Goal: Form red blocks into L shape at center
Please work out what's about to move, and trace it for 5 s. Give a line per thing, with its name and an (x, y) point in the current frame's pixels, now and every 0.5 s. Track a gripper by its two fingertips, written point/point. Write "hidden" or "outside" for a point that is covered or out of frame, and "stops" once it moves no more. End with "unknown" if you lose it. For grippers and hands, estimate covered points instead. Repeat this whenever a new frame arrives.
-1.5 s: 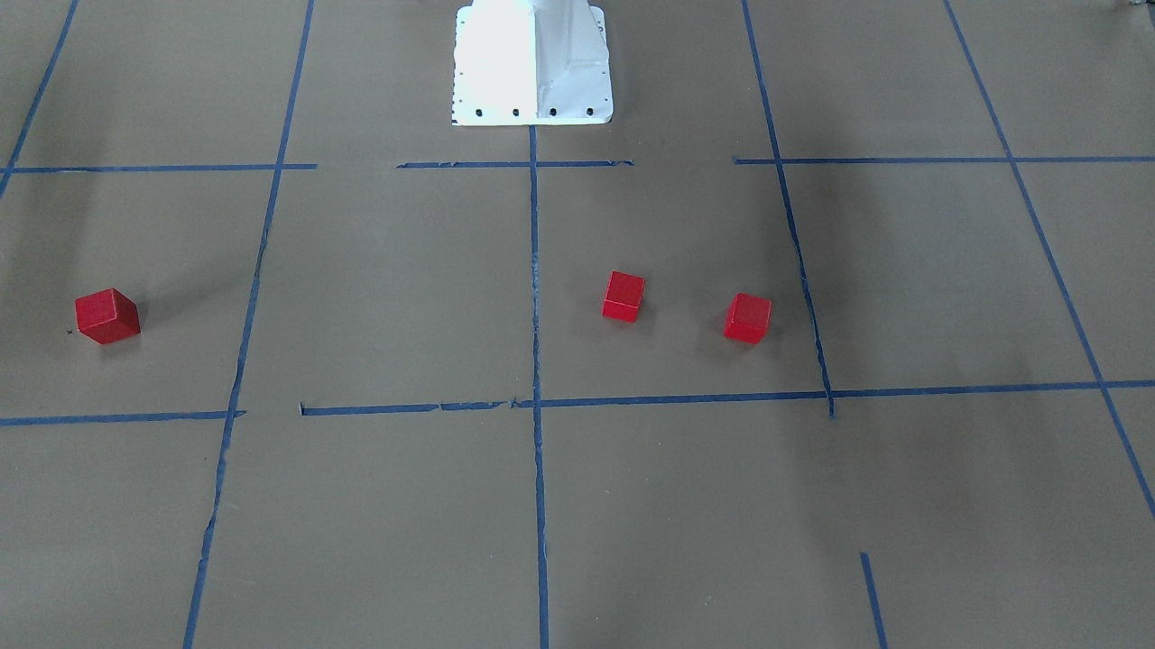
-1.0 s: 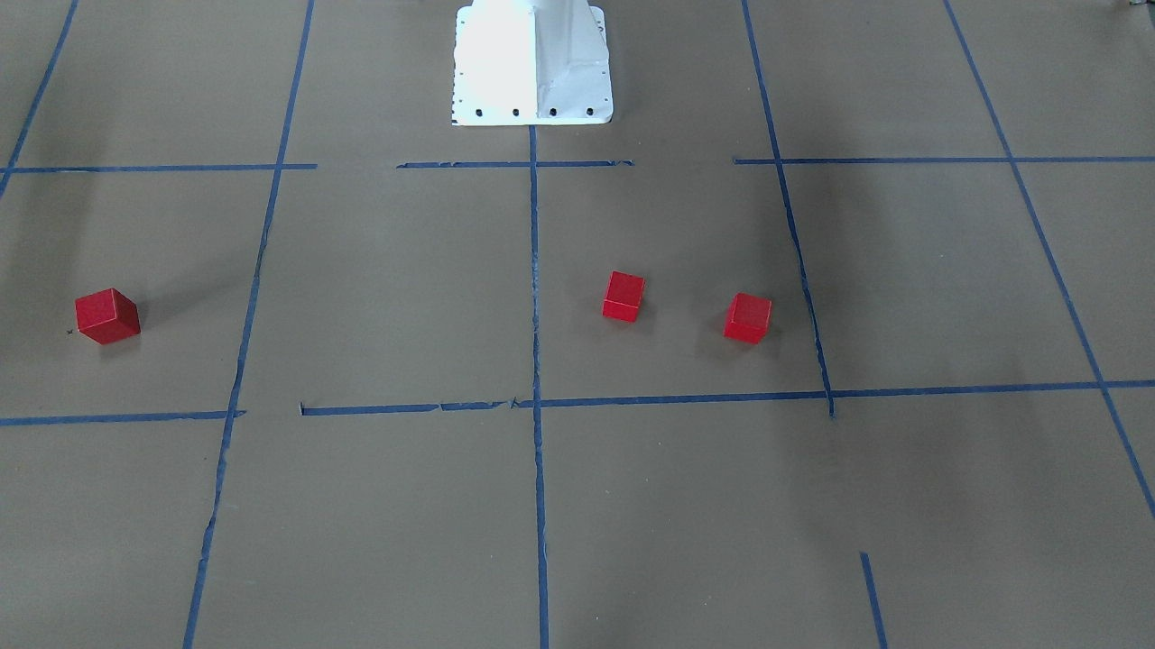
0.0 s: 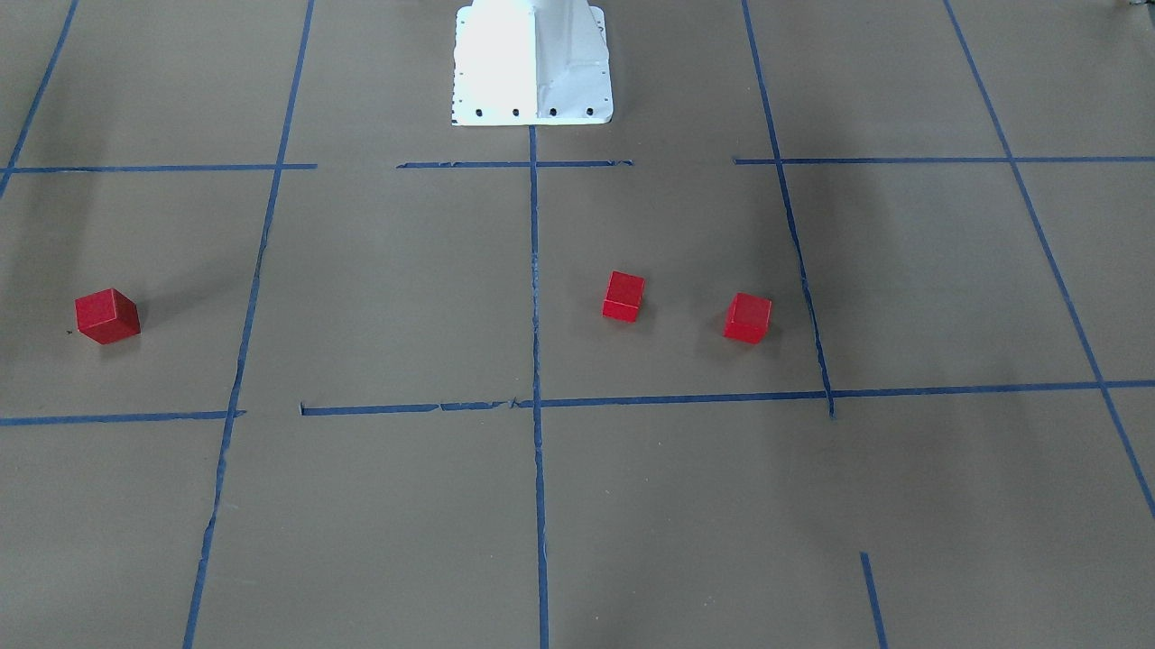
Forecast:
red block: (106, 317) (106, 317) (106, 317) (106, 317) (107, 317) (107, 317) (108, 317) (132, 314) (204, 304) (294, 290) (395, 274)
robot's right gripper: outside outside (63, 237)/outside (90, 259)/(21, 285) (121, 276)/(53, 299) (134, 296)/(67, 319) (139, 305)/(77, 326) (139, 312)/(100, 326) (207, 305)/(167, 317) (357, 274)/(320, 282) (479, 252)/(442, 256)

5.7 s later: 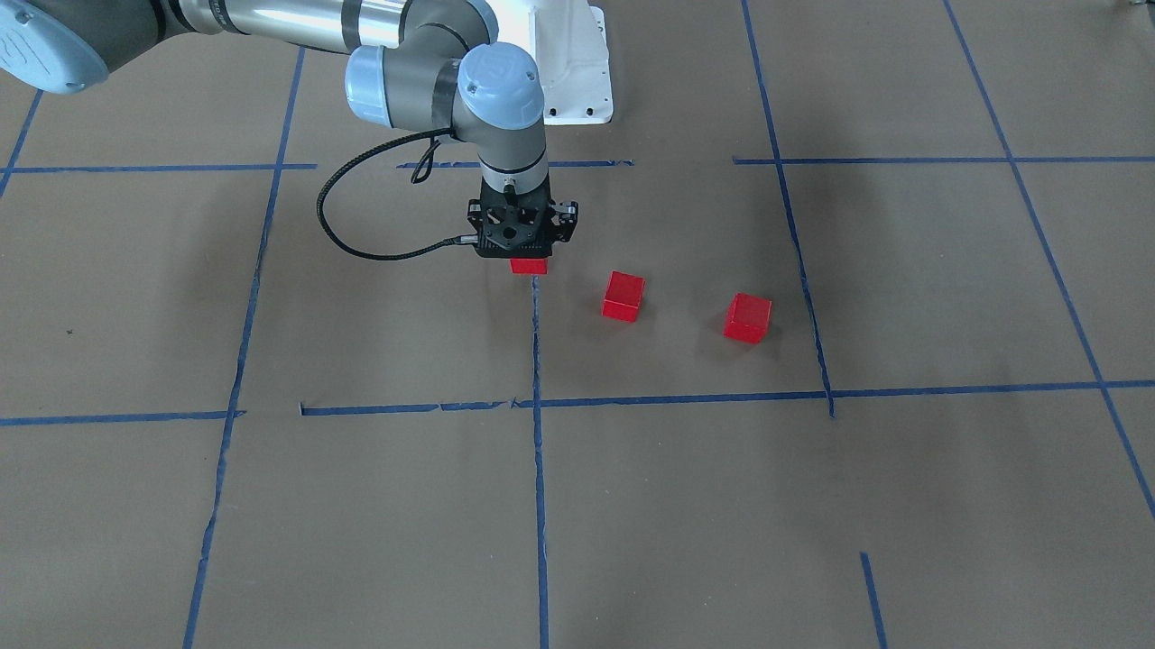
robot's left gripper: outside outside outside outside outside outside outside outside/(1111, 210) (1031, 264)/(968, 241) (863, 278)/(803, 252) (735, 267)/(675, 243)
robot's right gripper: (548, 256)/(512, 255) (552, 250)/(517, 250) (553, 248)/(518, 247) (553, 247)/(518, 247) (553, 247)/(518, 247) (564, 243)/(509, 243) (562, 232)/(501, 234) (499, 218)/(434, 222) (425, 208)/(359, 214) (375, 217)/(308, 223) (347, 223)/(279, 230)

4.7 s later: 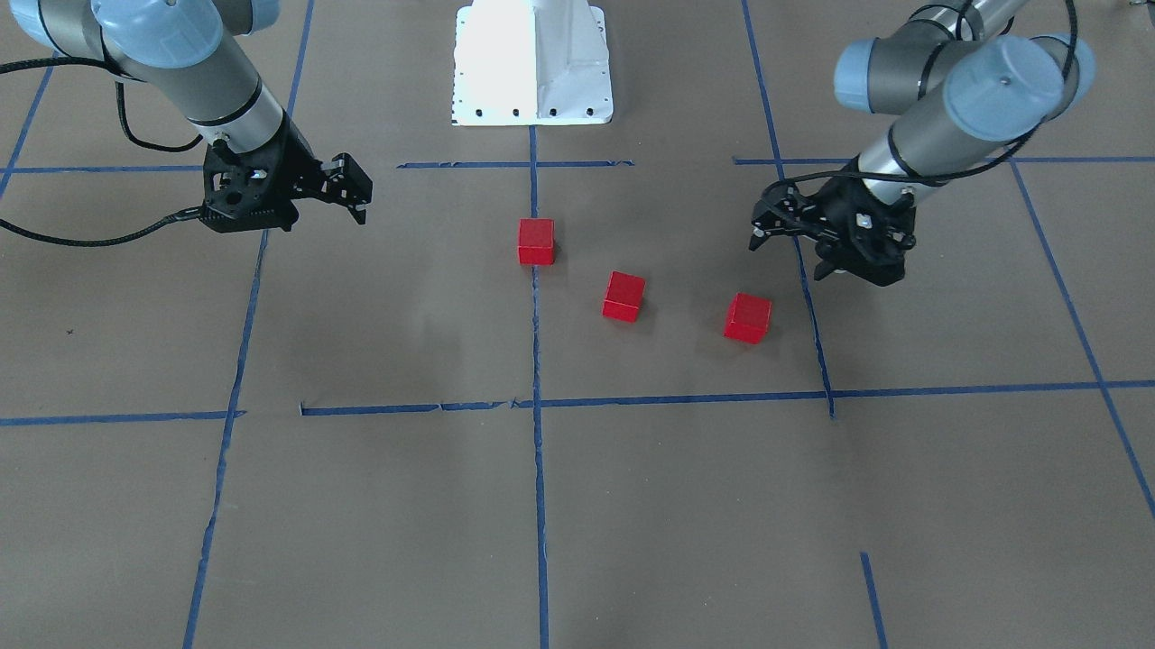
red block: (623, 297) (623, 297) (623, 297) (623, 297) (602, 295) (582, 293) (565, 289) (554, 280) (543, 272) stops
robot's left gripper: (816, 275)/(757, 248) (707, 268)/(647, 247) (660, 287)/(599, 271) (655, 300)/(596, 286) (649, 303)/(597, 291) (607, 306)/(572, 299) (572, 284)/(536, 281) (558, 272)/(522, 269) stops
robot's right gripper: (361, 221)/(294, 227) (342, 223)/(275, 229) (336, 225)/(269, 230) (334, 224)/(267, 230) (334, 224)/(267, 229) (333, 224)/(265, 229) (327, 226)/(259, 231) stops

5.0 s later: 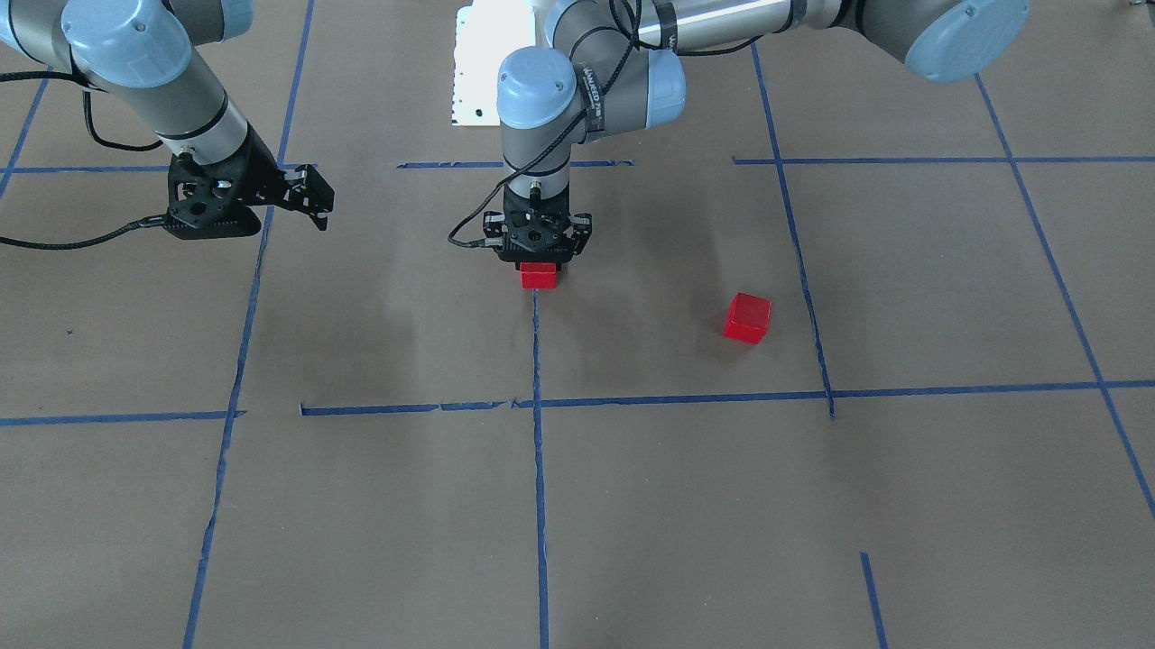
robot's left gripper: (556, 269)/(521, 269) (556, 268)/(521, 267) (555, 267)/(520, 267) (555, 267)/(520, 266) (564, 264)/(504, 261) (568, 265)/(505, 262) (655, 288)/(590, 279) (758, 313)/(694, 296) (788, 317)/(727, 301) (796, 323)/(735, 310) (792, 325)/(731, 313)

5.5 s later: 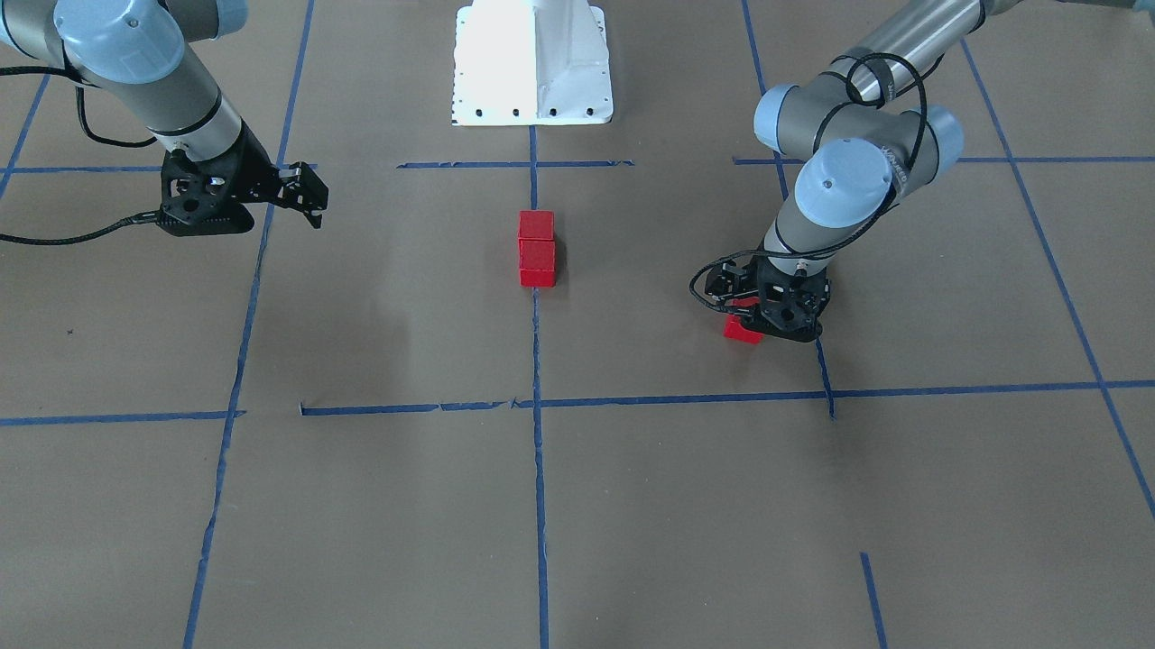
red block: (747, 319) (727, 329) (693, 312) (652, 281) (632, 276) (612, 270) (595, 266) (581, 263) stops
robot's left gripper: (778, 318)/(719, 305) (749, 327)/(713, 319) (720, 326)/(682, 328) (663, 271)/(636, 292) (617, 248)/(608, 277) (598, 252)/(599, 283) (592, 249)/(595, 279) (579, 253)/(582, 283) (573, 249)/(576, 279) stops

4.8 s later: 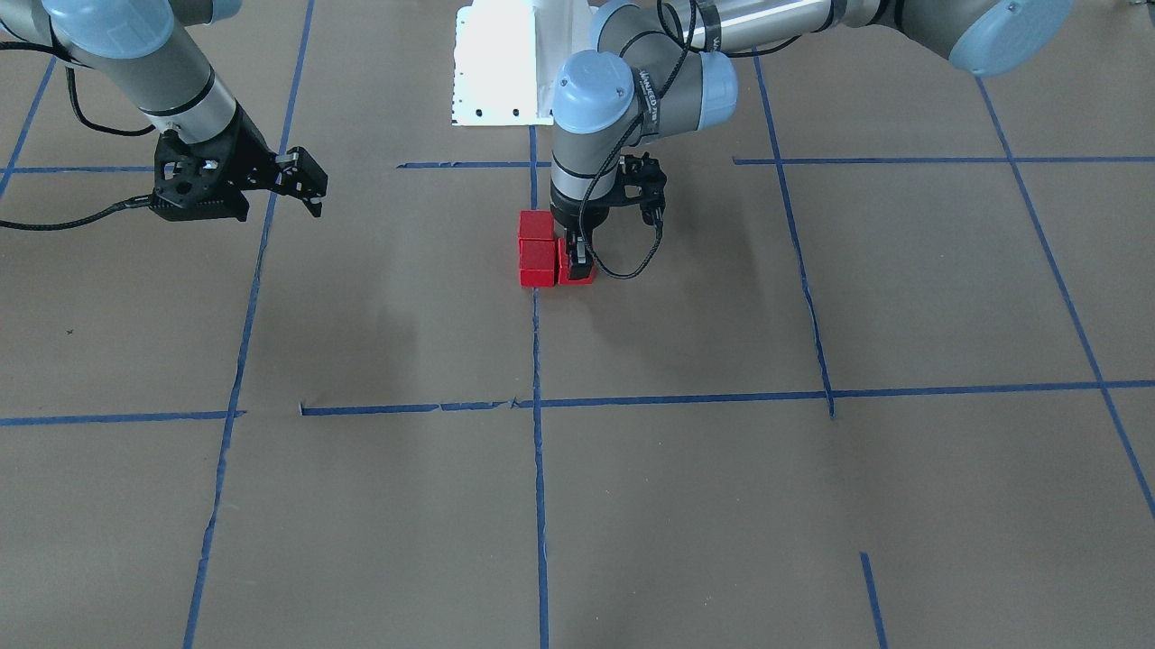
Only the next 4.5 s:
robot's left gripper: (567, 250)/(570, 280) (564, 248)/(566, 278) (564, 235)/(568, 286) (560, 225)/(560, 276) (599, 197)/(587, 251) (707, 184)/(675, 227) (864, 195)/(812, 223) (1053, 200)/(988, 211) outside/(1137, 213) outside
robot's right gripper: (315, 214)/(247, 218) (314, 215)/(246, 218) (314, 216)/(246, 219) (312, 216)/(244, 220) (271, 225)/(201, 227) (155, 221)/(82, 227) (16, 210)/outside outside outside outside

